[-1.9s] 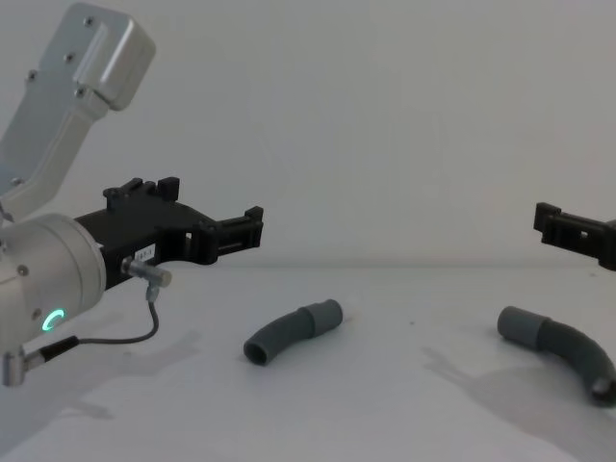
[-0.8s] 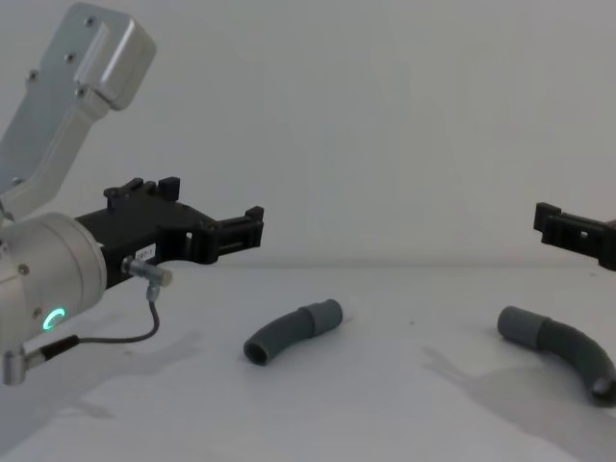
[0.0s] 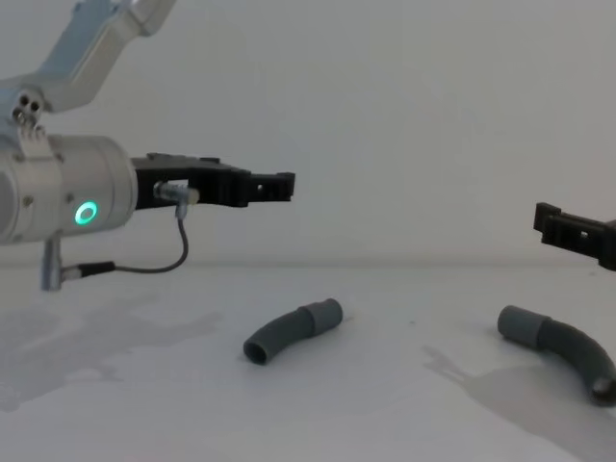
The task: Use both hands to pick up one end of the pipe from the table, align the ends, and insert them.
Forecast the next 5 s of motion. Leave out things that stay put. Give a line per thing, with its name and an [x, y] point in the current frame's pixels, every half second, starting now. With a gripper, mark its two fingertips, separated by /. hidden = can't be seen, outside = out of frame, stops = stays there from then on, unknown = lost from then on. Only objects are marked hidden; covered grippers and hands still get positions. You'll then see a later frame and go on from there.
robot's left gripper: [221, 165]/[293, 184] [255, 190]/[321, 210] [265, 216]/[327, 243] [272, 244]/[332, 276] [267, 272]/[326, 306] [261, 286]/[318, 320] [267, 292]/[325, 324] [269, 298]/[328, 328] [267, 303]/[326, 333] [274, 307]/[323, 332] [286, 313]/[309, 324]

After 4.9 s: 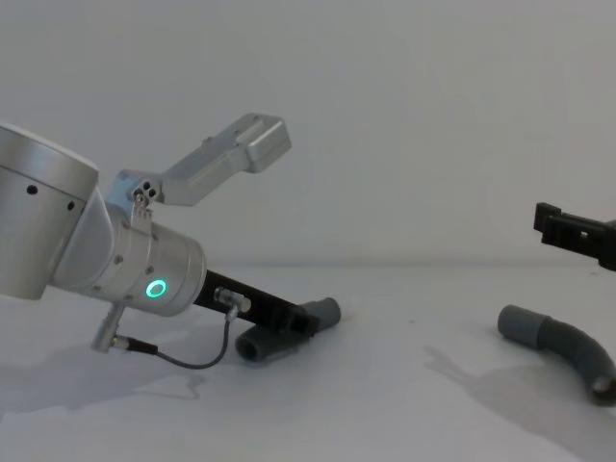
gray corrugated pipe with white connector: [293, 326] [293, 326] [293, 326] [293, 326] [293, 326] [293, 326] [293, 326] [293, 326] [293, 326] [293, 323] [295, 309]
gray corrugated pipe with wide socket: [563, 346] [563, 346] [563, 346] [563, 346] [563, 346] [563, 346] [563, 346] [563, 346] [563, 346] [553, 344] [543, 325]
robot's right gripper: [540, 209]/outside [539, 212]/outside [529, 249]/[611, 235] [534, 288]/[613, 277] [531, 310]/[610, 302] [522, 322]/[599, 315] [520, 329]/[595, 322] [520, 340]/[595, 331] [527, 342]/[583, 335] [546, 341]/[568, 339] [544, 339]/[564, 337]

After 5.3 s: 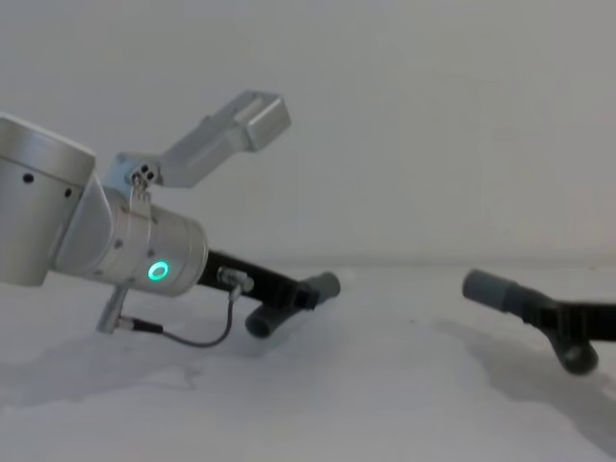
gray corrugated pipe with white connector: [296, 300] [308, 244] [315, 215] [316, 204] [315, 205] [307, 209] [301, 214] [297, 222] [294, 228] stops
gray corrugated pipe with wide socket: [536, 313] [499, 237] [484, 205] [488, 205] [497, 217] [508, 237] [513, 252] [513, 250] [510, 253] [509, 256] [508, 260]
robot's left gripper: [292, 290]/[311, 299] [306, 233]/[324, 242] [313, 200]/[328, 211] [319, 189]/[330, 201] [323, 192]/[329, 205] [308, 197]/[312, 210] [302, 201]/[306, 215] [299, 212]/[302, 225] [295, 216]/[298, 230] [287, 219]/[290, 232] [286, 224]/[289, 237]
robot's right gripper: [527, 306]/[546, 304] [491, 230]/[509, 229] [476, 197]/[491, 196] [480, 196]/[491, 195] [486, 208]/[496, 205] [500, 234]/[508, 229] [506, 245]/[514, 239] [505, 242]/[513, 236] [500, 246]/[508, 239] [500, 251]/[509, 244] [498, 253]/[507, 246]

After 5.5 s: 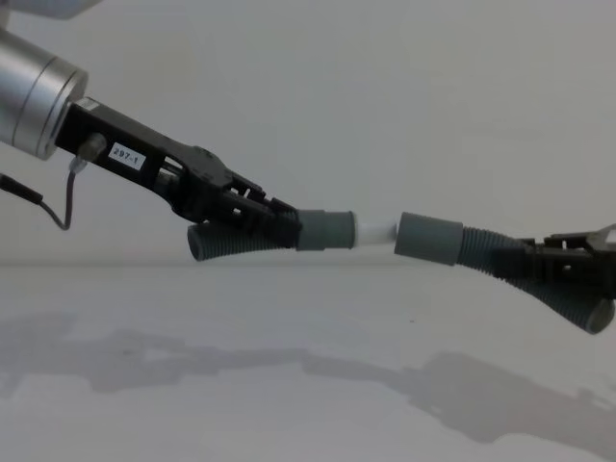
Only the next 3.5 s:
gray corrugated pipe with white connector: [291, 233] [291, 231] [289, 236] [285, 244] [285, 244] [291, 241] [295, 244] [297, 249]
robot's left gripper: [292, 222]/[296, 234] [293, 220]/[297, 232] [292, 226]/[295, 237] [285, 235]/[288, 247] [286, 233]/[290, 245] [293, 229]/[297, 240] [296, 233]/[300, 244] [300, 242]/[305, 253]

